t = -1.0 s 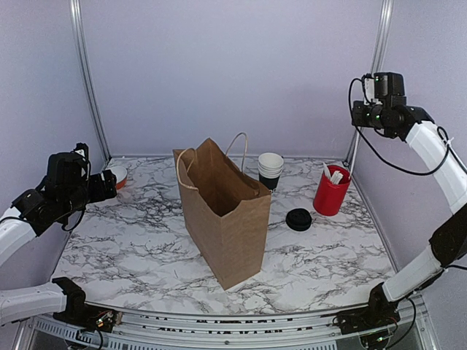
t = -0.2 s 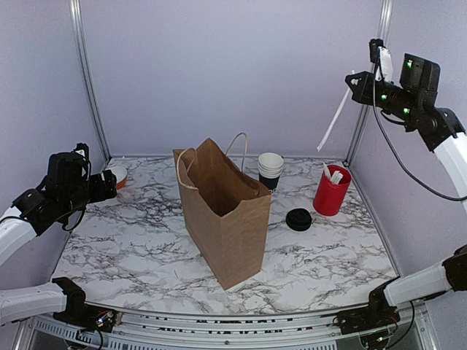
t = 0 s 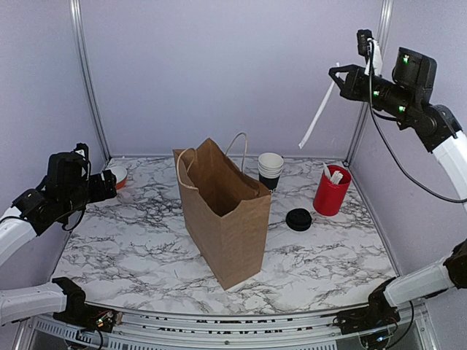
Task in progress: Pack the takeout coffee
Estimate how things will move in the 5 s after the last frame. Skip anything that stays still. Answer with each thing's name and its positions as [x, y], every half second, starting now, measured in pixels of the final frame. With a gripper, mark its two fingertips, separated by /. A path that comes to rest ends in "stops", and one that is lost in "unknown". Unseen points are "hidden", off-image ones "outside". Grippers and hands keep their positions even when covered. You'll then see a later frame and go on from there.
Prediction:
white paper-wrapped straw: [320, 107] [272, 104] [263, 95] [263, 86] [240, 115] [220, 143] [219, 152] hidden hidden hidden hidden
robot's right gripper: [330, 72]/[330, 72] [278, 62]/[279, 62] [272, 53]/[272, 53] [275, 45]/[276, 45] [238, 64]/[238, 64] [210, 110]/[211, 110] [208, 119]/[211, 117] [207, 119]/[212, 116] [203, 121]/[217, 113] [225, 110]/[255, 96] [292, 115]/[323, 110]

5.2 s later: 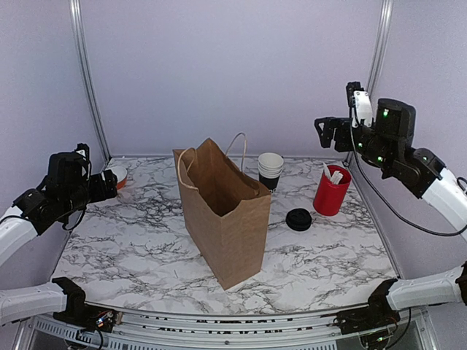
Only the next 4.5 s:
robot's left gripper: [87, 185]/[116, 178] [87, 184]/[115, 177] [87, 184]/[115, 177] [87, 185]/[115, 178] [87, 186]/[116, 179] [87, 202]/[115, 196] [76, 207]/[101, 198] [79, 197]/[104, 190] [82, 194]/[107, 188] [82, 194]/[107, 188]
robot's right gripper: [316, 122]/[347, 122] [342, 170]/[369, 175] [357, 192]/[382, 200] [350, 193]/[375, 198] [342, 188]/[367, 190] [345, 193]/[370, 195] stops

